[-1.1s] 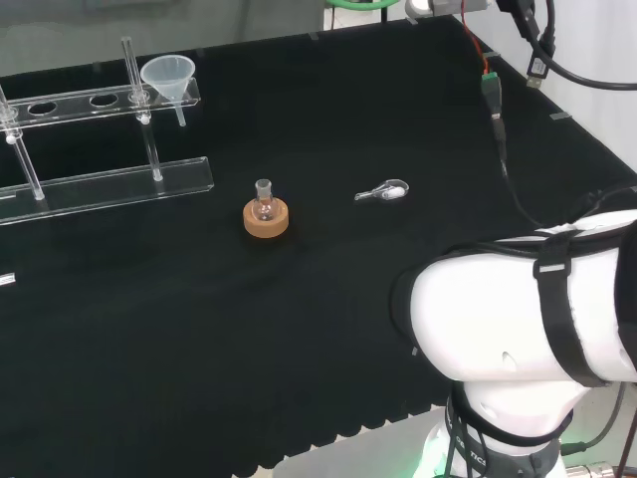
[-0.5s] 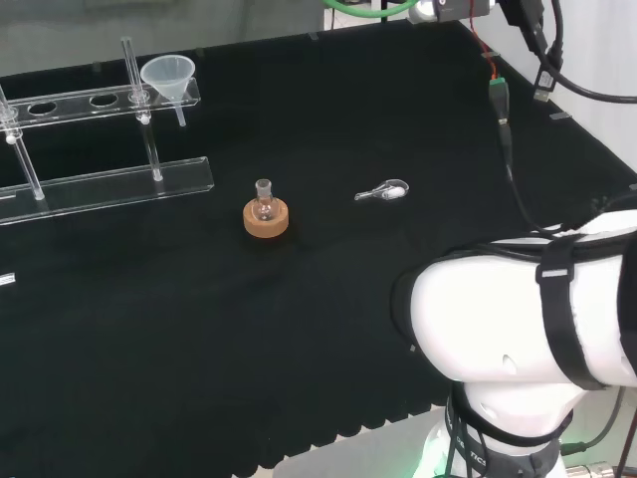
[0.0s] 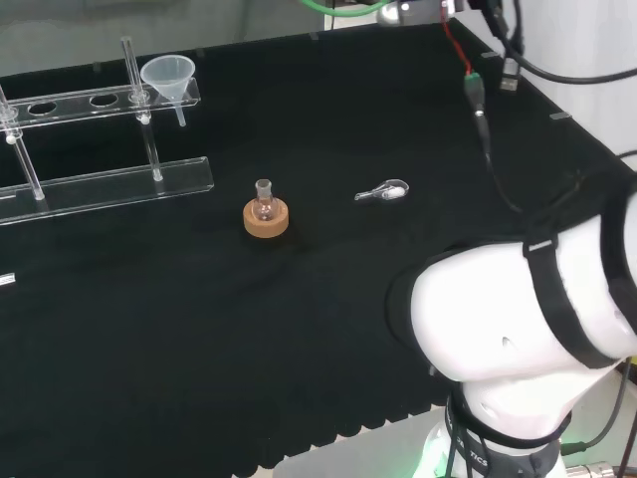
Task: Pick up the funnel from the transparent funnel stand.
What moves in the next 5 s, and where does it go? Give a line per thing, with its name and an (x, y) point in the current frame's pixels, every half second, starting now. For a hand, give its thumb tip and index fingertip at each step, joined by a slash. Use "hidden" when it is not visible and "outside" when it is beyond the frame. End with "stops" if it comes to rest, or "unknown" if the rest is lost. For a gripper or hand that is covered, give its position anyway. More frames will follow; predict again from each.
translucent plastic funnel: (170, 81) (170, 81) (170, 81) (170, 81) (170, 81) (170, 80) (170, 80) (170, 80) (168, 85) (166, 91) (159, 64)
robot hand: outside outside outside outside (171, 52)/(139, 28) (173, 57)/(145, 34) (174, 65)/(151, 41) (176, 72)/(158, 48) (179, 84)/(153, 68) (183, 96)/(147, 88) (180, 74)/(138, 66)

